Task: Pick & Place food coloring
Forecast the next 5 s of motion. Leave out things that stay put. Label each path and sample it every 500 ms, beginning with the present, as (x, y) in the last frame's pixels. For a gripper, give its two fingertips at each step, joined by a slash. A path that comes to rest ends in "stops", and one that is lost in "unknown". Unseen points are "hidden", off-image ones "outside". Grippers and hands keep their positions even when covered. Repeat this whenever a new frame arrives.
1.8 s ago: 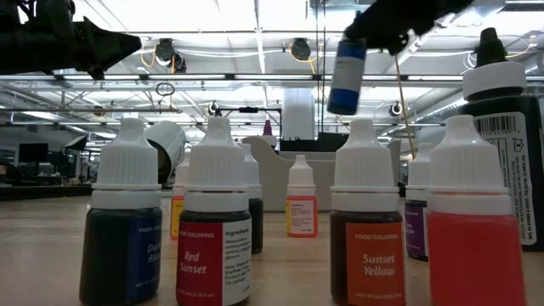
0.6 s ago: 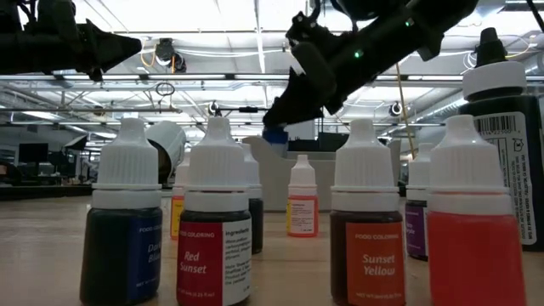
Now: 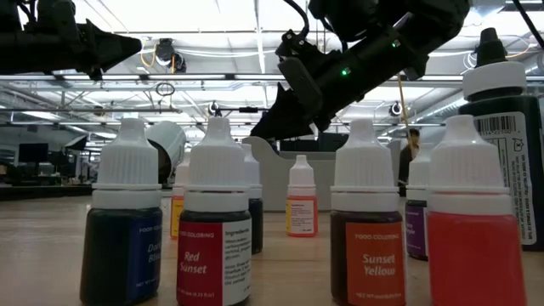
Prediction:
robot's right gripper: (253, 155)/(260, 157) (252, 156)/(260, 157) (254, 148)/(265, 150) (271, 104)/(277, 109) (343, 65)/(343, 65) (390, 74)/(390, 74) (404, 94)/(404, 94) (412, 98)/(412, 98) stops

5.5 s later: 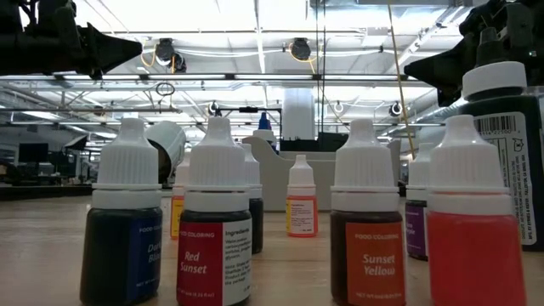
robot's right gripper: (412, 98)/(412, 98) (412, 98)/(412, 98) (412, 98)/(412, 98) (412, 90)/(412, 90) (413, 70)/(413, 70) outside outside outside outside outside outside/(542, 111)

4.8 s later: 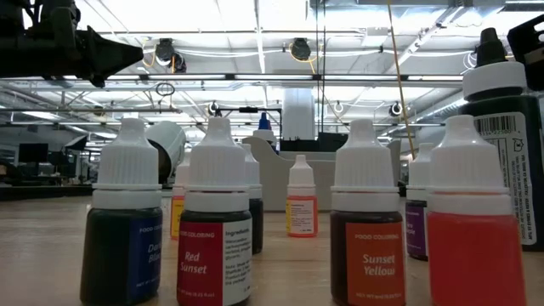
green food coloring bottle: hidden hidden hidden hidden (338, 86) (317, 110) (299, 137) (294, 167) (292, 168) (298, 168) (298, 168)
robot's right gripper: outside outside/(530, 119) outside (474, 30)/(458, 41) (359, 50)/(356, 55) (301, 93)/(302, 96) (292, 133)/(295, 135) (287, 157)/(291, 158) (282, 160)/(288, 161) (280, 129)/(289, 133) (346, 25)/(343, 29)

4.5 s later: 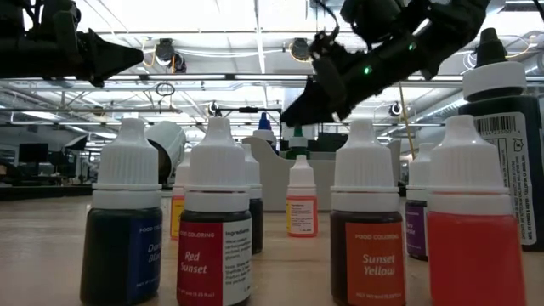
robot's left gripper: (146, 57)/(146, 55) (147, 58)/(146, 56) (147, 59)/(146, 57) (147, 60)/(147, 58) (147, 60)/(147, 58) (148, 70)/(147, 69) (157, 75)/(157, 74) (262, 32)/(262, 31) outside (457, 47)/outside (471, 75)/(541, 29)
robot's right gripper: (280, 129)/(289, 133) (346, 25)/(343, 29) (416, 20)/(415, 20) (422, 68)/(422, 68) (425, 82)/(425, 82) (427, 100)/(427, 100) (425, 65)/(425, 65) (425, 65)/(425, 65) (425, 62)/(425, 62) (425, 65)/(425, 65) (425, 67)/(425, 67)

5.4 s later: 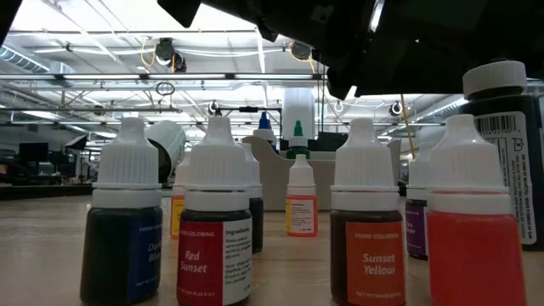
black food coloring bottle: (503, 150) (503, 150) (504, 143) (505, 137) (423, 75) (343, 64) (321, 100) (317, 121) (316, 125) (314, 129) (308, 141)
robot's left gripper: (479, 76)/outside (479, 88)/(529, 51) (488, 82)/(523, 56) (502, 93)/(525, 79) (424, 8)/outside (331, 17)/(350, 9) (314, 73)/(332, 72) (315, 92)/(331, 93) (315, 95)/(331, 97) (313, 98)/(329, 100) (309, 112)/(325, 114)

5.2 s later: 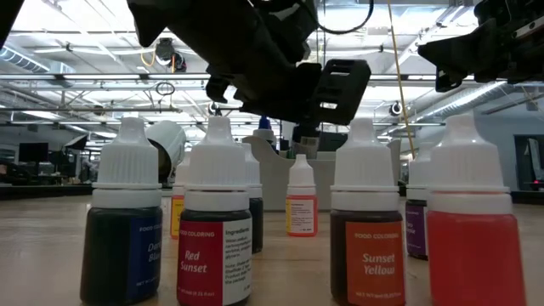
black food coloring bottle: (305, 147) (304, 157) (302, 166) (302, 168) hidden hidden hidden hidden hidden hidden hidden
robot's left gripper: (305, 118)/(320, 121) (297, 139)/(311, 142) (303, 151)/(319, 153) (304, 151)/(326, 155) (302, 140)/(339, 146) (307, 102)/(346, 113) (309, 90)/(348, 104) (325, 94)/(366, 103) (328, 92)/(368, 102) (330, 89)/(371, 98) (338, 93)/(379, 101)

